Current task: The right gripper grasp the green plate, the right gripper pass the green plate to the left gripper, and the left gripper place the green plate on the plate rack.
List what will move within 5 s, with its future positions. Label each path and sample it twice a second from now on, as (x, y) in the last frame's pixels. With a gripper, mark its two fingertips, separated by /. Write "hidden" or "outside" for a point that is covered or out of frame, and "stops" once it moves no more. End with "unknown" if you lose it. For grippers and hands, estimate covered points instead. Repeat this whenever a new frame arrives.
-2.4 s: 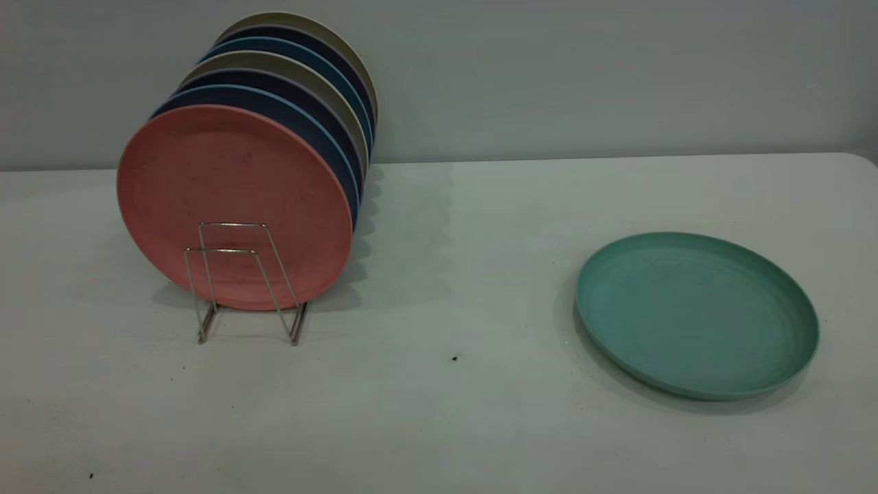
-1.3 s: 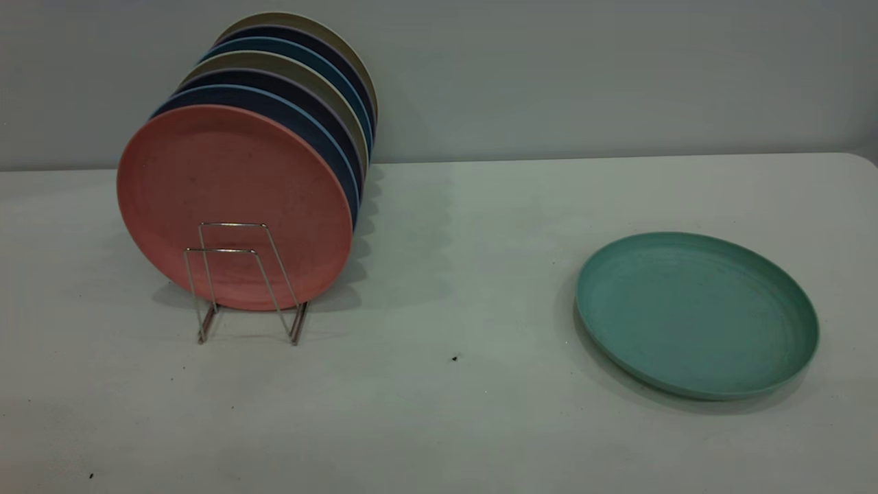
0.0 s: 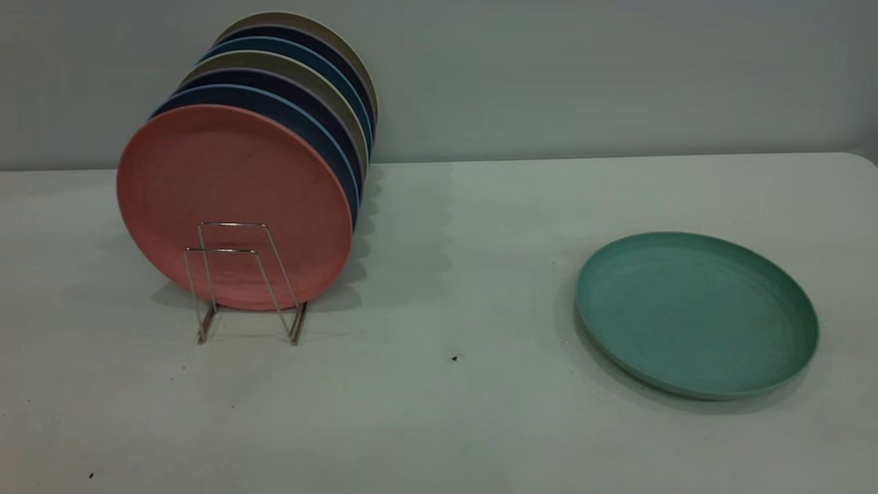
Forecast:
green plate: (697, 314) (697, 314) (697, 314) (697, 314) (697, 314) (681, 309) (637, 293) (594, 277) (552, 267) (524, 270) (509, 257)
robot's left gripper: outside outside (210, 123)/(259, 117) (344, 226)/(391, 224) (349, 238)/(396, 234) (350, 238)/(397, 234) (365, 245)/(413, 234) (409, 256)/(458, 243) (411, 268)/(460, 253) (427, 266)/(435, 264) (428, 265)/(434, 263)
robot's right gripper: outside (853, 131)/outside (775, 209)/(832, 220) (808, 273)/(853, 301) (788, 298)/(826, 323) (769, 314)/(802, 337) (762, 322)/(763, 322) (667, 302)/(668, 302) (633, 287)/(633, 287) (611, 289)/(611, 290) (602, 258)/(617, 283)

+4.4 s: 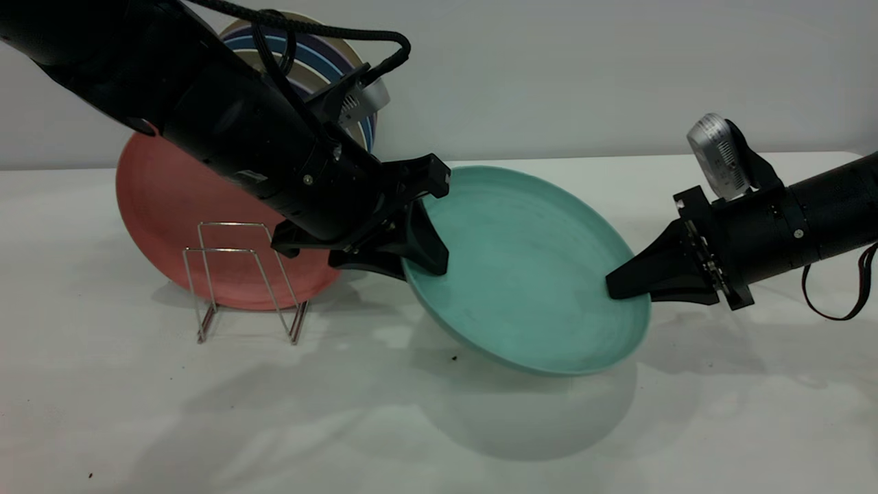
green plate: (527, 270) (517, 269) (488, 228) (296, 120) (206, 79) (159, 78) (152, 109) (158, 115) (165, 118) (179, 130) (186, 146)
robot's left gripper: (423, 272)/(445, 265) (427, 264)/(433, 262) (396, 206)/(401, 205) (199, 48)/(203, 49) outside outside (122, 13)/(121, 20) (125, 14)/(124, 21) (128, 11)/(128, 17) (151, 43)/(150, 49) (153, 52)/(153, 58)
robot's right gripper: (614, 289)/(614, 289) (602, 278)/(610, 291) (699, 124)/(714, 163) outside outside outside outside outside outside outside outside

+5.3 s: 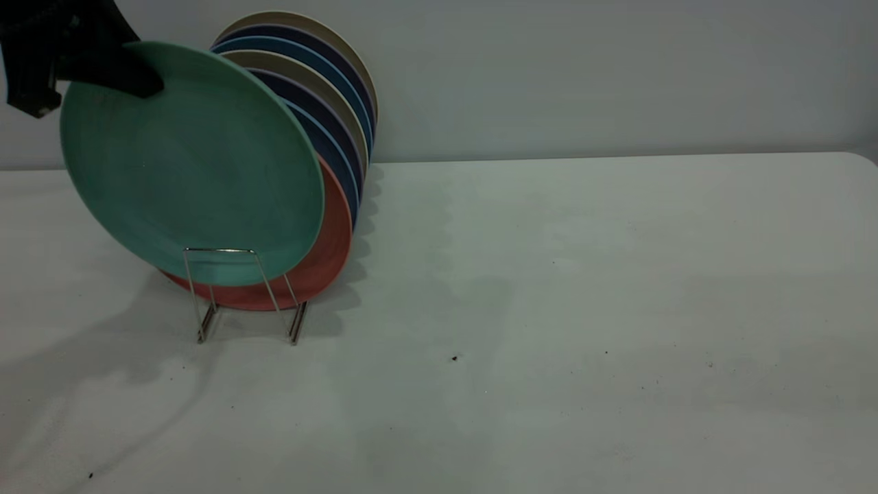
green plate: (192, 163) (188, 187) (193, 203) (198, 218) (204, 228) (212, 230) (220, 233) stops
robot's left gripper: (158, 76)/(157, 83) (155, 99)/(154, 112) (152, 88)/(153, 124) (150, 86)/(157, 126) (155, 97)/(162, 137) (136, 86)/(140, 128) outside outside outside outside outside

